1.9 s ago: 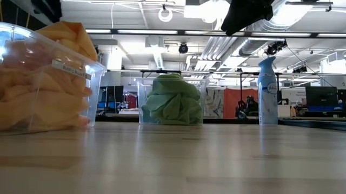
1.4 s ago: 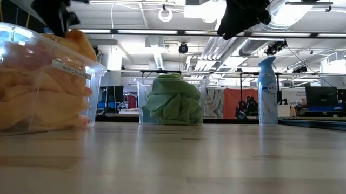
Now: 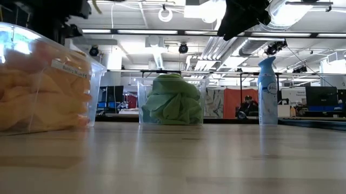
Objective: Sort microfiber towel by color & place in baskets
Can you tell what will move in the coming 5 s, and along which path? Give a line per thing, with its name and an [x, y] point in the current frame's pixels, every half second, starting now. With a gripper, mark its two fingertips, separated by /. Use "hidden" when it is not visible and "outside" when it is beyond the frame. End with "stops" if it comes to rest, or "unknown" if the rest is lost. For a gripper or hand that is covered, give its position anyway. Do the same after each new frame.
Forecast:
orange microfiber towel: [61, 65] [61, 57] [62, 59] [62, 62] [62, 64] stops
left gripper: [56, 61]/[61, 60] [59, 40]/[62, 39] [57, 47]/[60, 46] [59, 50]/[62, 49] [60, 53]/[64, 52] [61, 55]/[65, 54] [57, 49]/[61, 48] [60, 39]/[64, 38] [92, 14]/[94, 12] [95, 4]/[97, 2] [79, 6]/[81, 3]

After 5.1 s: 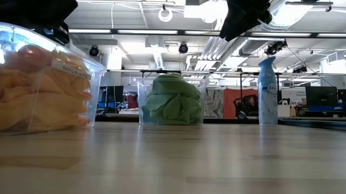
left gripper: [76, 6]/[77, 3] [76, 18]/[77, 15] [75, 30]/[76, 26] stops
right gripper: [221, 37]/[228, 41] [221, 37]/[228, 41] [221, 37]/[228, 41] [224, 41]/[230, 44] [236, 58]/[239, 60] [252, 56]/[254, 57] [270, 41]/[271, 43] [280, 33]/[281, 36] [278, 36]/[279, 39] [275, 46]/[276, 49] [275, 46]/[276, 49]

